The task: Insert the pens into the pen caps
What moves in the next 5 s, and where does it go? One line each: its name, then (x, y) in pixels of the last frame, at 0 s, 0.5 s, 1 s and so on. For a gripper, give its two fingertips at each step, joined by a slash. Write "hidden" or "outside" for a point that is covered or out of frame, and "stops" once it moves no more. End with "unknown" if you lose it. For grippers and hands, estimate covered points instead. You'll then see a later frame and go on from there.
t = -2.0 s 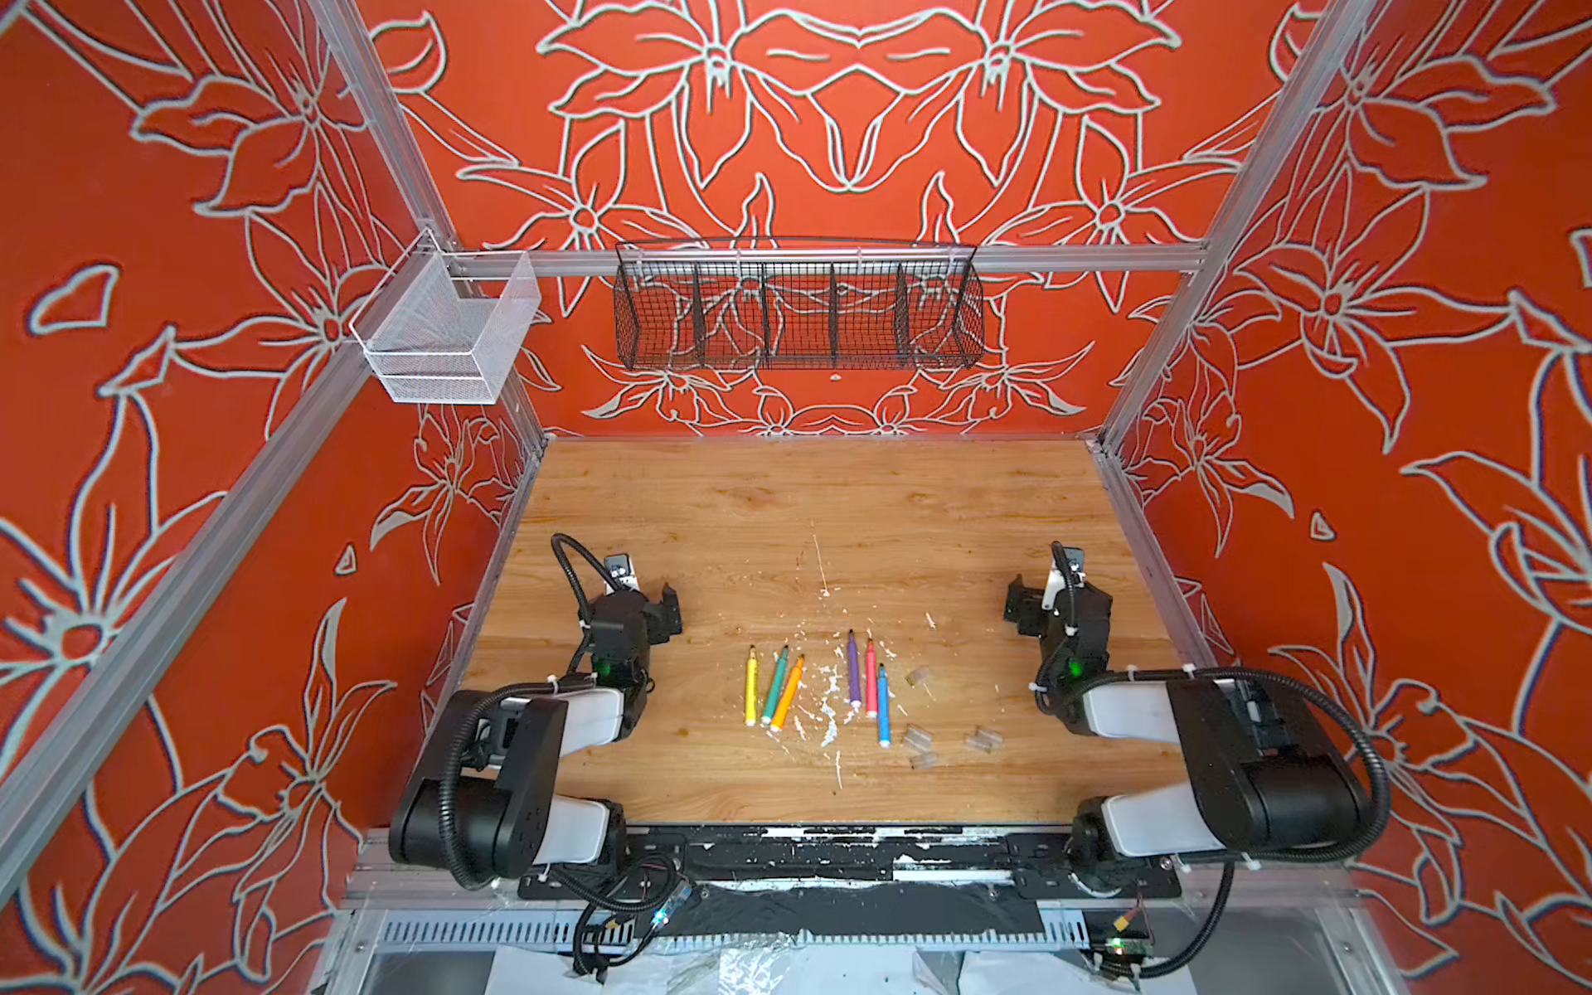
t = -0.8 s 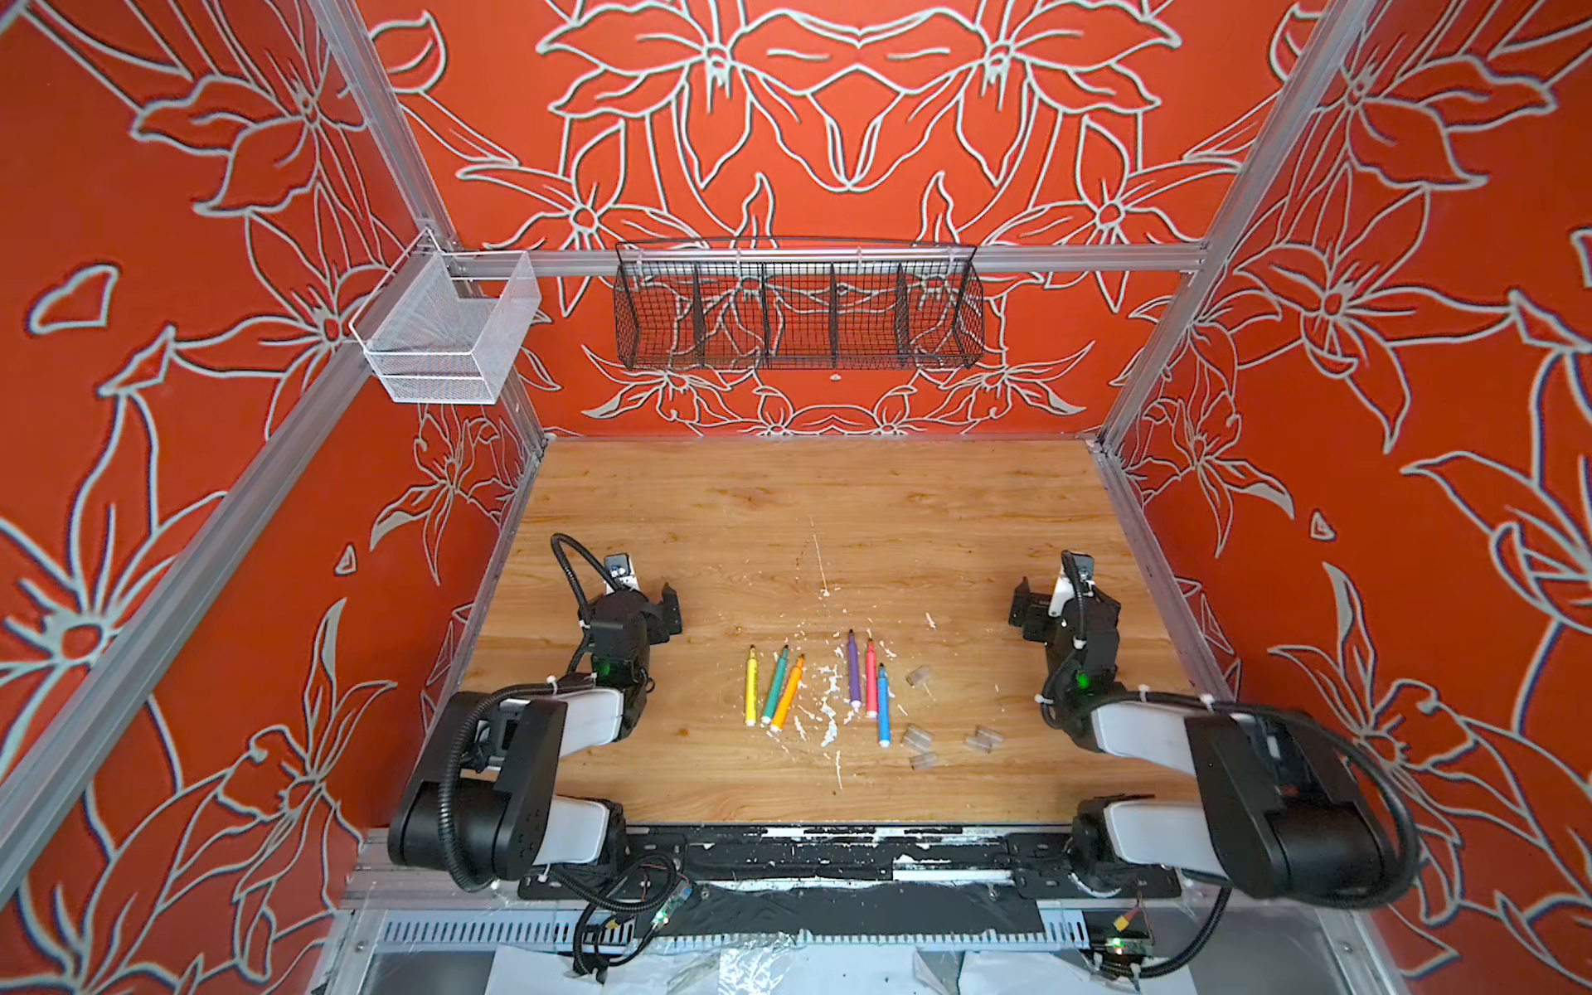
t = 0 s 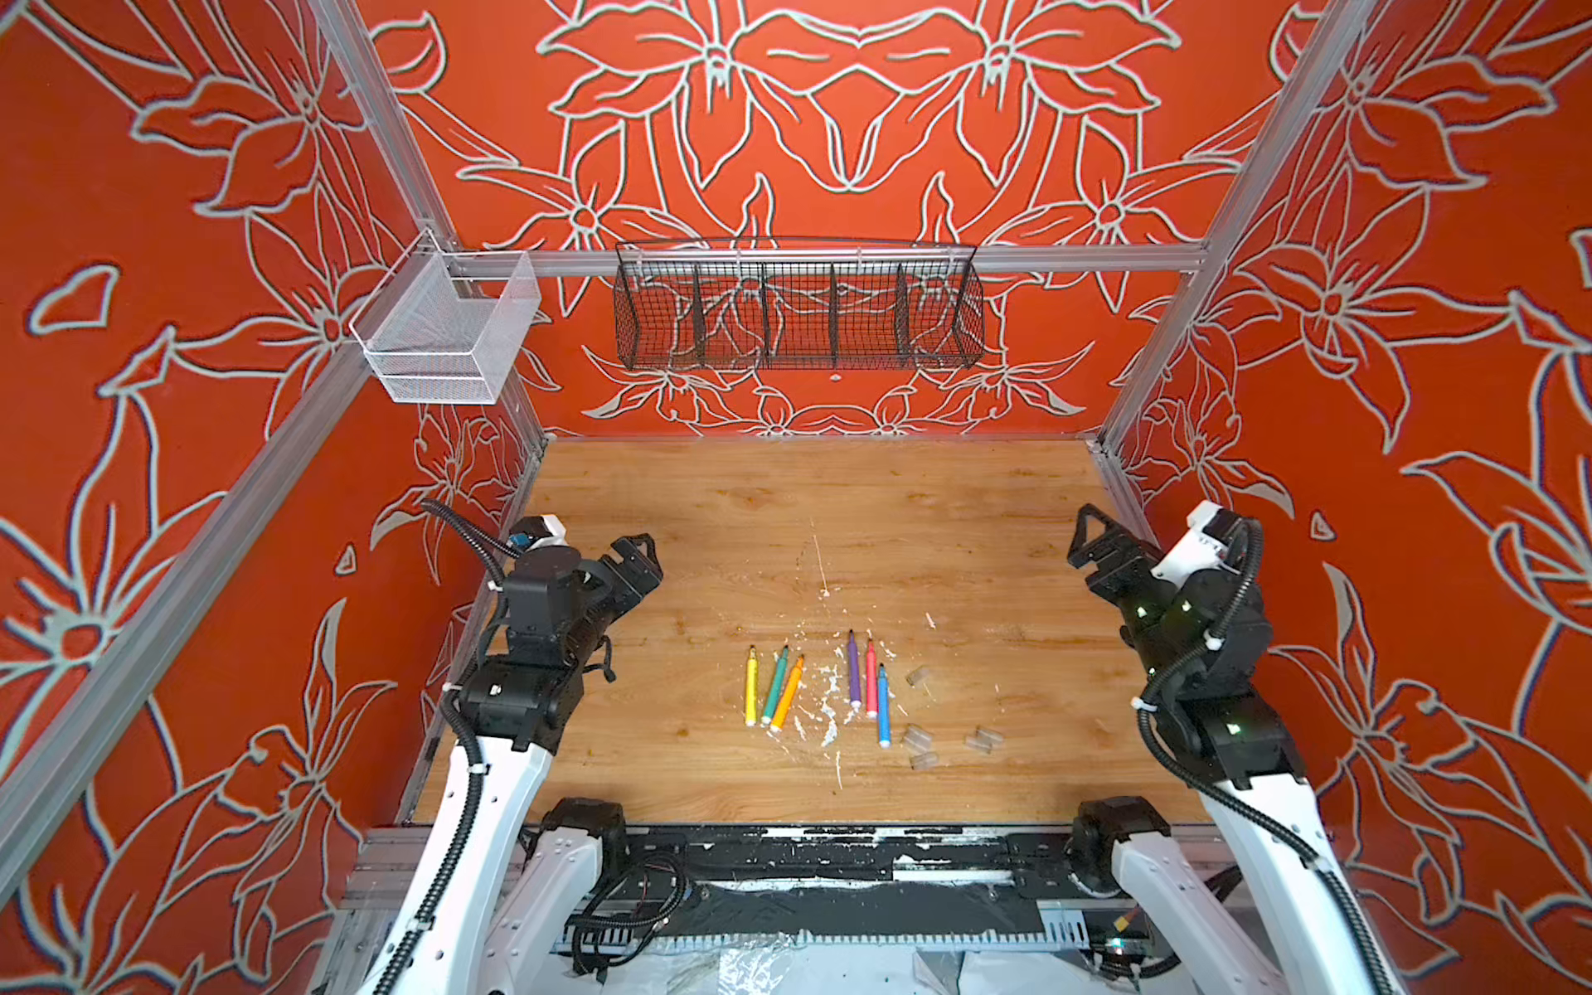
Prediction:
yellow pen: (751, 687) (751, 687) (751, 687) (751, 687) (748, 687) (747, 686) (752, 667) (770, 588) (832, 603) (852, 618) (856, 624)
robot's left gripper: (597, 576)/(648, 539) (640, 623)/(684, 594) (723, 630)/(766, 627) (723, 678)/(757, 680) (729, 691)/(754, 692) (741, 690)/(751, 690) (742, 685)/(748, 685) (768, 595)/(774, 595) (830, 613)/(835, 615) (853, 627)/(859, 630) (861, 634)/(866, 637)
robot's right gripper: (1084, 507)/(1135, 541) (951, 577)/(1000, 587) (943, 578)/(985, 583) (947, 578)/(987, 583) (947, 579)/(985, 585) (946, 578)/(984, 584) (962, 568)/(1013, 584) (926, 572)/(965, 583) (873, 589)/(900, 588) (870, 589)/(894, 587) (858, 599)/(876, 599)

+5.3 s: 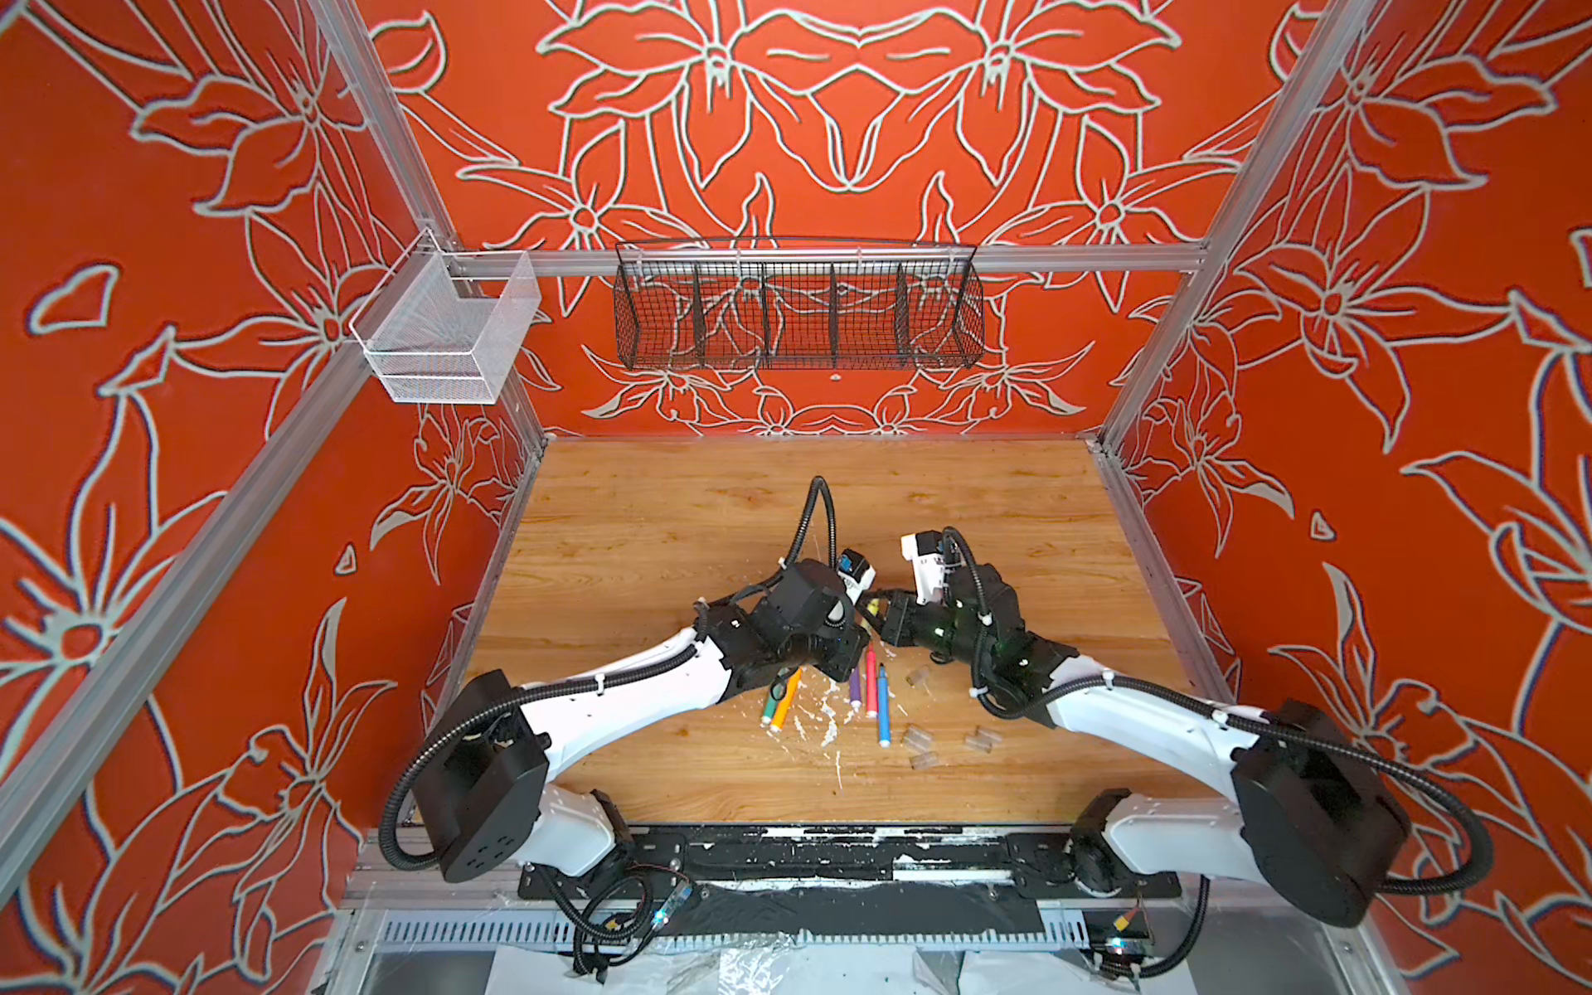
yellow pen: (858, 627) (860, 627) (862, 625) (851, 621) (805, 605) (772, 597) stops
robot's left gripper: (861, 636)/(866, 639) (859, 626)/(877, 638) (859, 626)/(881, 640) (870, 633)/(876, 638) (800, 595)/(807, 598) (774, 600)/(782, 601) (773, 596)/(780, 597) (771, 595)/(778, 596) (769, 593)/(777, 594) (779, 603)/(787, 605) (783, 602)/(791, 605)
robot's right gripper: (855, 598)/(860, 598) (856, 598)/(860, 599) (853, 600)/(856, 602) (854, 599)/(858, 602) (886, 578)/(916, 581) (931, 646)/(958, 644) (941, 662)/(962, 661) (934, 674)/(951, 673) (923, 667)/(935, 666) (923, 653)/(945, 652) (908, 675)/(933, 672)

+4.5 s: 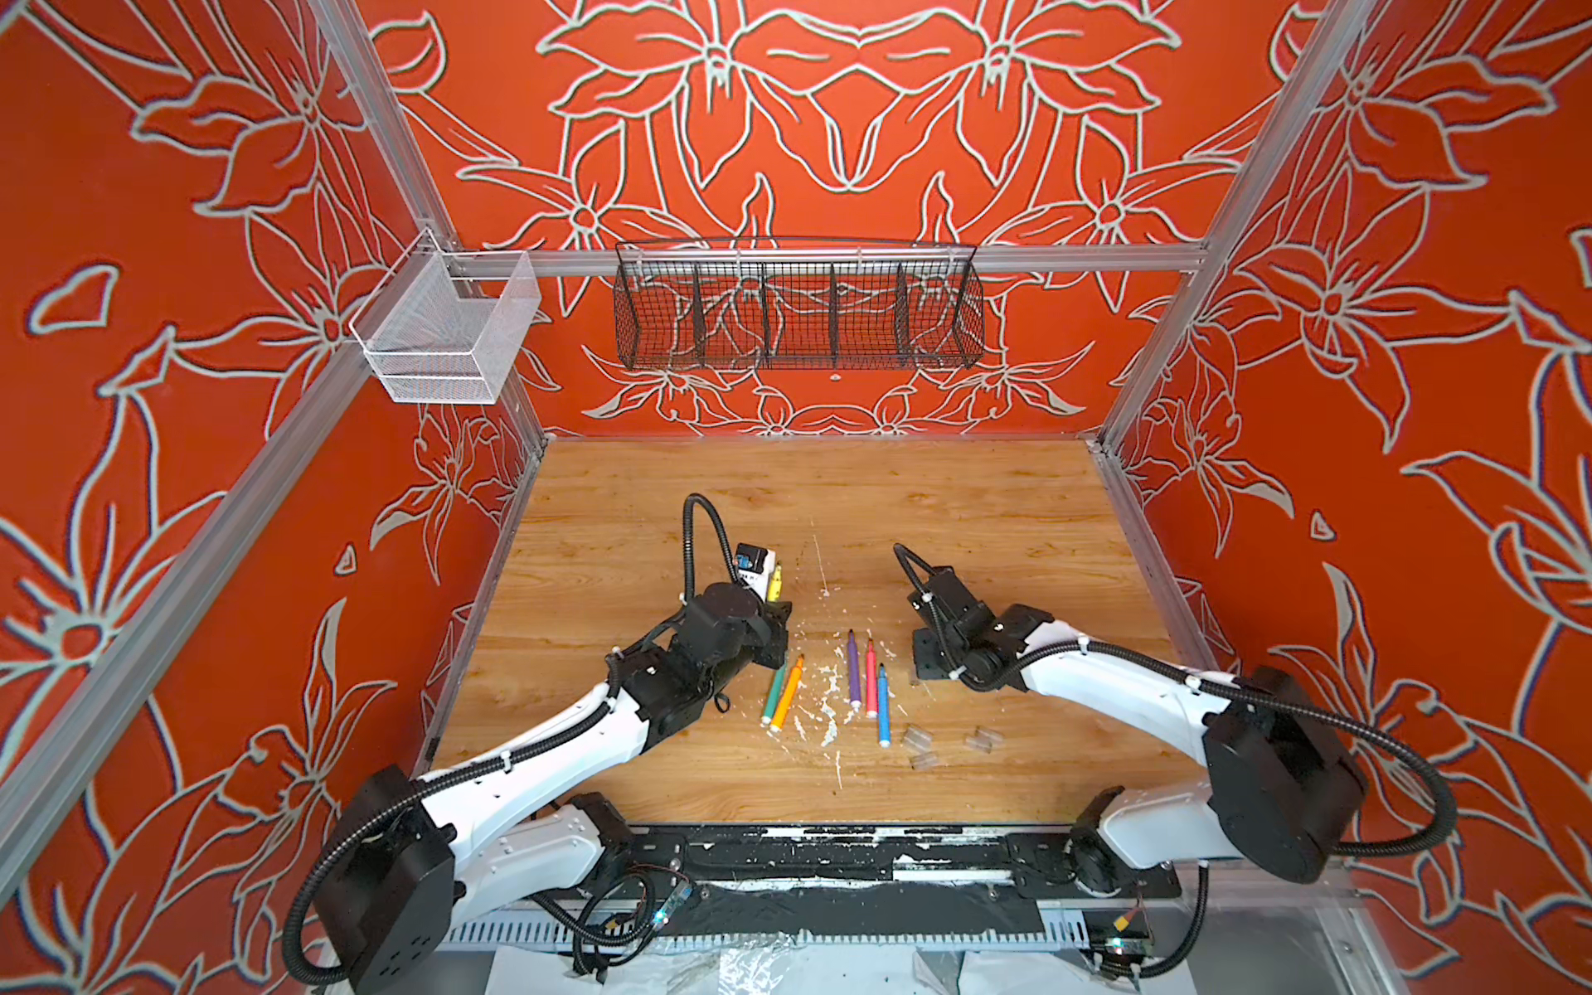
yellow pen: (771, 602) (774, 602) (776, 602) (776, 602) (777, 603) (779, 610) (792, 616) (818, 619) (868, 631) stops
clear pen cap: (915, 677) hidden hidden hidden hidden hidden hidden (938, 582) (918, 575) (904, 572) (894, 579)
robot's left gripper: (779, 602)/(787, 604) (783, 603)/(790, 605) (785, 603)/(793, 606) (786, 603)/(794, 606) (787, 604)/(794, 607) (791, 612)/(799, 615) (796, 617)/(803, 621) (831, 635)/(837, 637) (884, 642)/(890, 645) stops
robot's right gripper: (924, 653)/(945, 651) (909, 675)/(934, 672) (901, 666)/(915, 664) (903, 670)/(920, 668) (907, 672)/(921, 670) (914, 668)/(923, 667) (917, 573)/(926, 574) (935, 584)/(943, 586) (918, 569)/(924, 570) (903, 569)/(908, 570) (893, 575)/(899, 576)

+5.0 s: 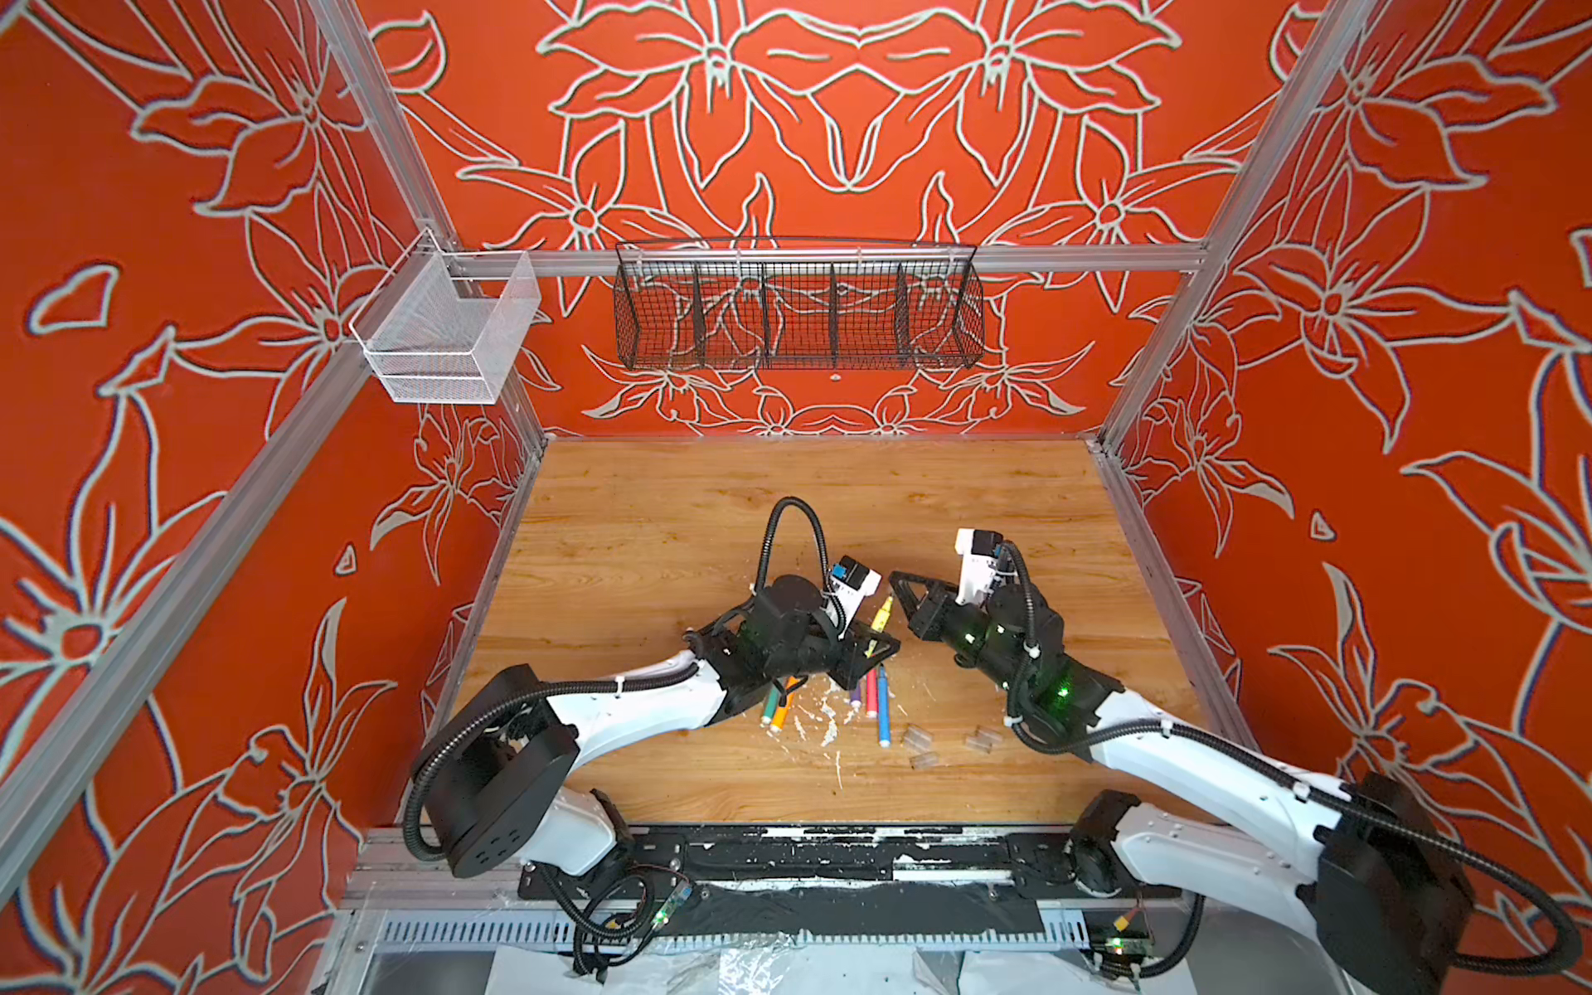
yellow pen: (876, 632) (876, 632) (867, 626) (863, 624) (871, 631) (873, 633) (864, 629) (855, 629) (843, 619) (859, 625) (871, 632)
clear pen cap: (893, 580) (902, 575) (891, 579) (890, 580) (900, 577) (891, 583) (878, 586) (867, 591) (856, 582) (873, 590) (888, 599)
robot's right gripper: (893, 575)/(899, 576) (903, 572)/(909, 573) (893, 577)/(898, 578) (878, 582)/(883, 583) (905, 571)/(910, 572) (895, 578)/(900, 579) (880, 580)/(885, 580) stops

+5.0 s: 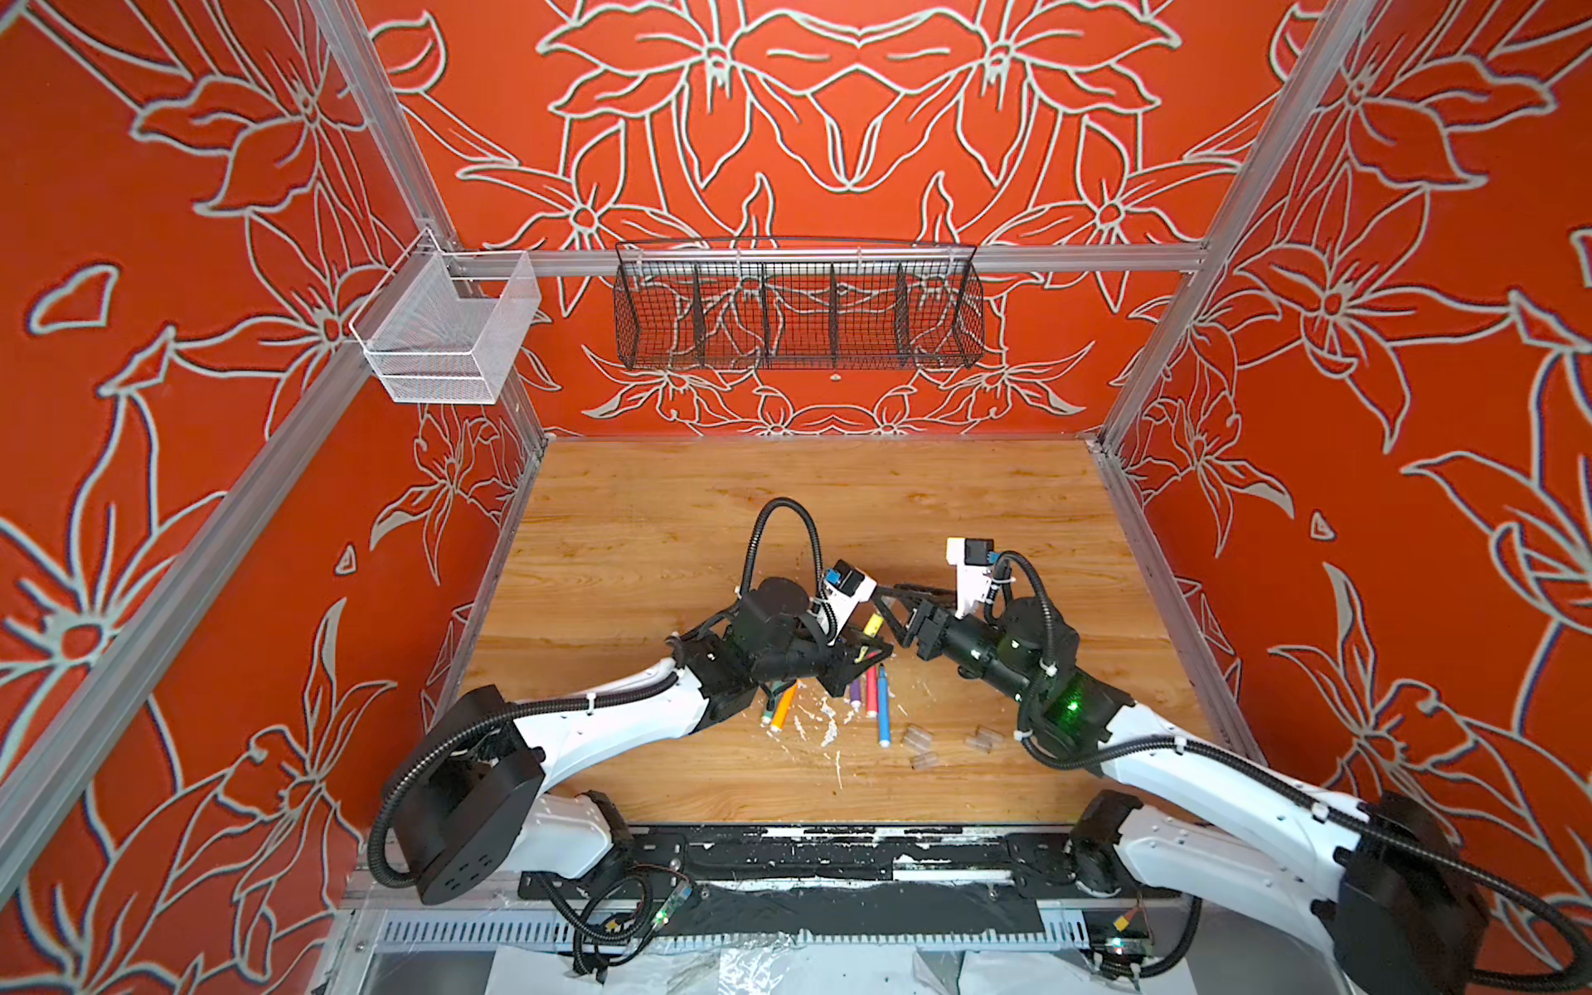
yellow pen: (871, 632) (875, 636) (866, 629) (852, 612) (844, 588) (847, 597) (777, 588) (729, 610) (728, 628) stops
clear pen cap: (888, 599) (894, 603) (886, 597) (872, 580) (864, 555) (866, 565) (782, 554) hidden hidden hidden hidden
robot's left gripper: (884, 645)/(889, 650) (888, 650)/(893, 655) (887, 647)/(892, 652) (860, 611)/(866, 616) (849, 577)/(856, 582) (858, 598)/(864, 604) (771, 544)/(778, 545) (725, 632)/(733, 632) stops
robot's right gripper: (874, 590)/(895, 587) (877, 589)/(890, 587) (877, 587)/(882, 586) (854, 565)/(859, 564) (842, 532)/(846, 531) (849, 556)/(854, 554) (862, 601)/(878, 597) (949, 584)/(981, 583) (955, 586)/(988, 587) stops

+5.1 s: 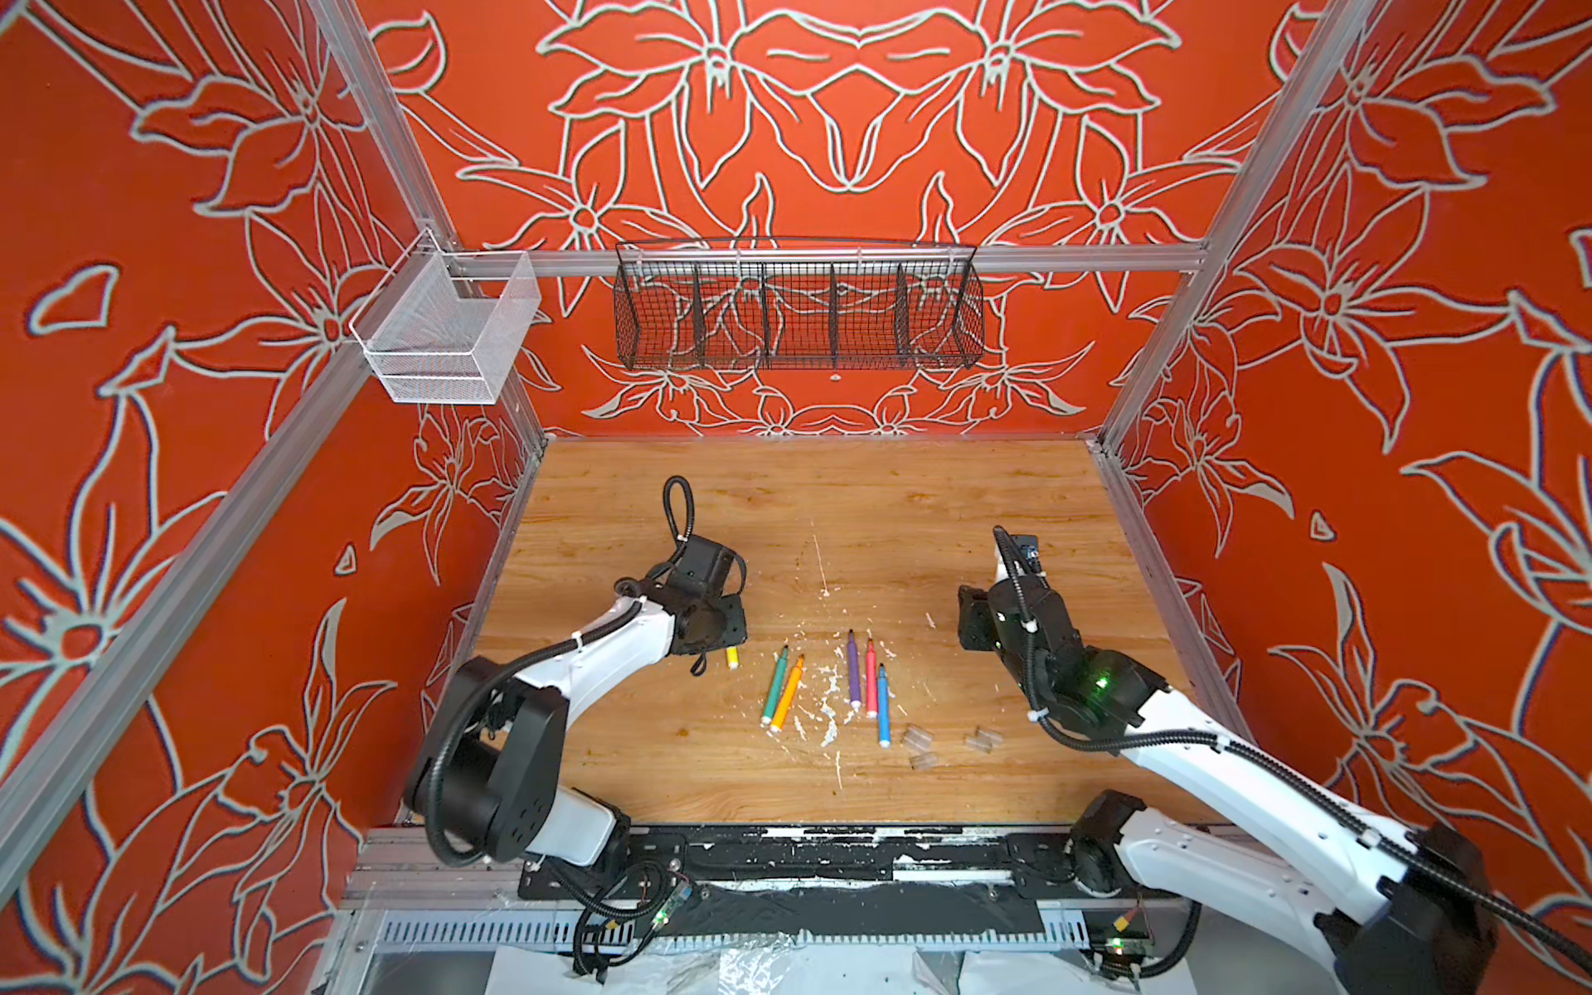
green pen: (774, 684) (774, 684) (774, 684) (774, 684) (774, 684) (774, 674) (788, 624) (818, 605) (834, 637) (844, 644) (848, 634)
robot's left gripper: (716, 633)/(740, 627) (741, 642)/(766, 646) (751, 676)/(771, 681) (761, 685)/(780, 690) (769, 685)/(779, 688) (760, 675)/(766, 677) (772, 605)/(778, 606) (818, 612)/(823, 615) (839, 629)/(844, 632) (853, 636)/(857, 640) (851, 634)/(861, 641)
robot's right gripper: (963, 588)/(997, 590) (963, 588)/(996, 591) (961, 587)/(994, 590) (961, 587)/(994, 590) (962, 589)/(995, 592) (963, 586)/(995, 590) (940, 587)/(961, 593) (874, 590)/(896, 587) (852, 603)/(872, 597) (845, 606)/(857, 603) (841, 607)/(847, 606)

